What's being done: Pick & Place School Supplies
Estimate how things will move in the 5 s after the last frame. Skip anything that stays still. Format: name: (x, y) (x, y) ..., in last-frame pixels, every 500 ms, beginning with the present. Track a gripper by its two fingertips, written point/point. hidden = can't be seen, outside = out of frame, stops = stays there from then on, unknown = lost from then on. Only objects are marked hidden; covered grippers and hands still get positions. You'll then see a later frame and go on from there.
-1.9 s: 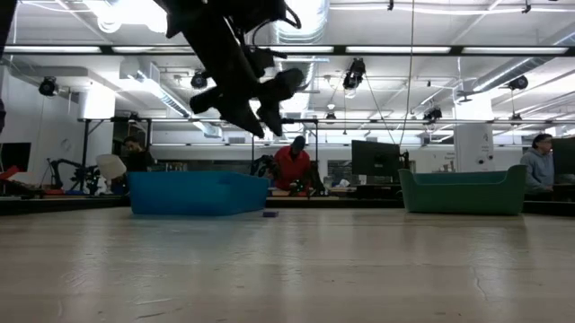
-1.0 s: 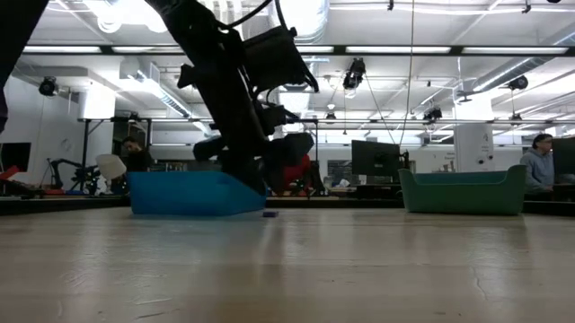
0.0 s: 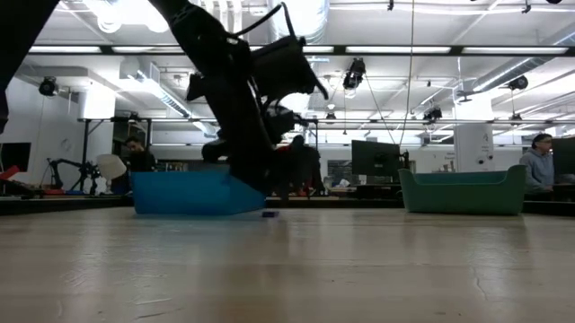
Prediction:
robot's left gripper: (268, 193)/(284, 197) (285, 190)/(304, 190) (263, 191)/(280, 192) (263, 196)/(279, 197) (266, 210)/(283, 210) (266, 195)/(283, 193) (259, 194)/(277, 193) (258, 185)/(279, 183) (256, 195)/(282, 193) (260, 209)/(284, 208) (263, 214)/(281, 213)

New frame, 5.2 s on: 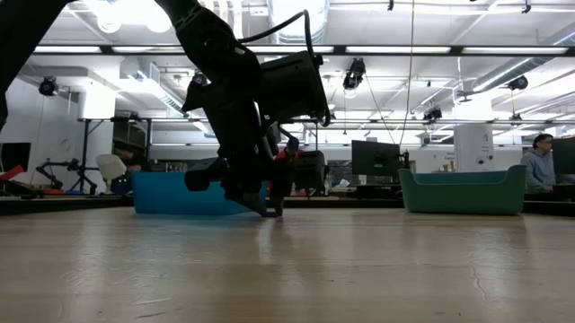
small purple eraser: (270, 214) (274, 213) (288, 200) (320, 166) (353, 120) (380, 61) (394, 30) (402, 22) (410, 14) stops
robot's left gripper: (265, 215)/(279, 214) (267, 215)/(277, 215) (279, 199)/(289, 199) (316, 154)/(326, 155) (340, 111)/(348, 116) (370, 52)/(379, 53) (354, 29)/(360, 29) (373, 24)/(376, 27) (386, 12)/(389, 15) stops
robot's right gripper: outside outside outside outside outside outside outside outside outside outside (437, 14)/(441, 33)

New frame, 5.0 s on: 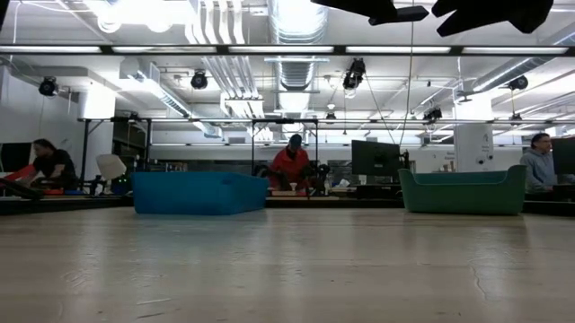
small purple eraser: (410, 13) (410, 14) (409, 16) (411, 13) (411, 14) (409, 20) (408, 22) (408, 24) (407, 26) stops
robot's left gripper: (386, 12)/(389, 15) (386, 12)/(389, 15) (387, 13)/(390, 15) (388, 11)/(391, 15) (387, 12)/(391, 15) (387, 15)/(390, 18) (385, 22)/(388, 26) stops
robot's right gripper: (437, 14)/(441, 33) (437, 9)/(442, 28) (463, 9)/(465, 25) outside outside (450, 0)/(442, 20) outside/(417, 17) (415, 5)/(412, 22) (407, 19)/(404, 36) (400, 27)/(398, 38) (400, 31)/(399, 33)

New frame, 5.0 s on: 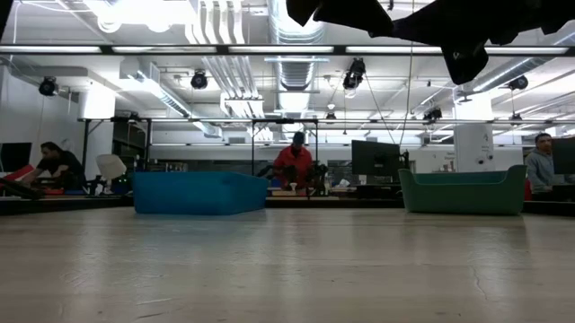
small purple eraser: (404, 29) (404, 29) (404, 29) (402, 30) (402, 30) (402, 30) (400, 29) (392, 26) (385, 18) (451, 12) hidden
robot's left gripper: (384, 22)/(387, 27) (384, 23)/(387, 27) (383, 23)/(386, 28) (382, 33)/(385, 38) (382, 33)/(385, 38) (383, 32)/(385, 38) (383, 30)/(385, 41) (384, 25)/(384, 49) (365, 22)/(367, 50) (368, 6)/(370, 34) (369, 4)/(370, 33)
robot's right gripper: (400, 31)/(399, 33) (400, 30)/(399, 32) (399, 27)/(398, 29) (398, 28)/(398, 30) (399, 28)/(398, 30) (399, 28)/(398, 30) (398, 26)/(398, 28) (398, 25)/(398, 27) (400, 16)/(399, 19) (467, 7)/(465, 10) outside

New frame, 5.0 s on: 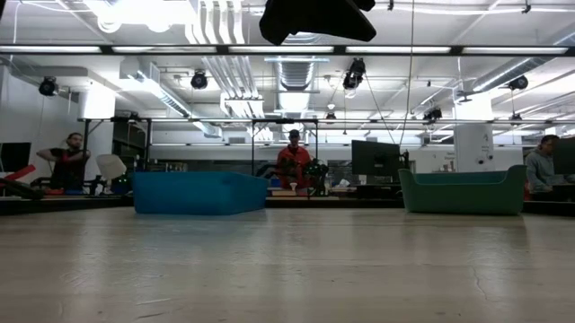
robot's left gripper: (369, 4)/(370, 33) (369, 4)/(369, 33) outside/(385, 19) outside outside stops

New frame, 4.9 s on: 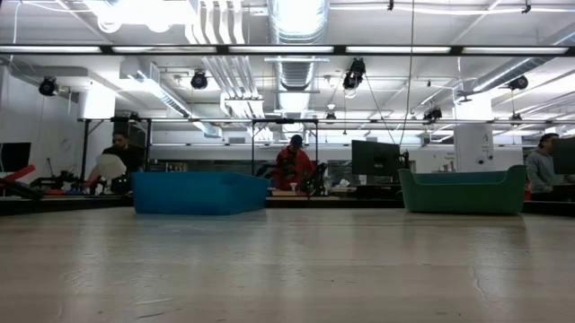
robot's right gripper: outside outside outside outside outside outside outside outside (400, 30)/(397, 32) (439, 31)/(436, 34) (451, 53)/(448, 55)

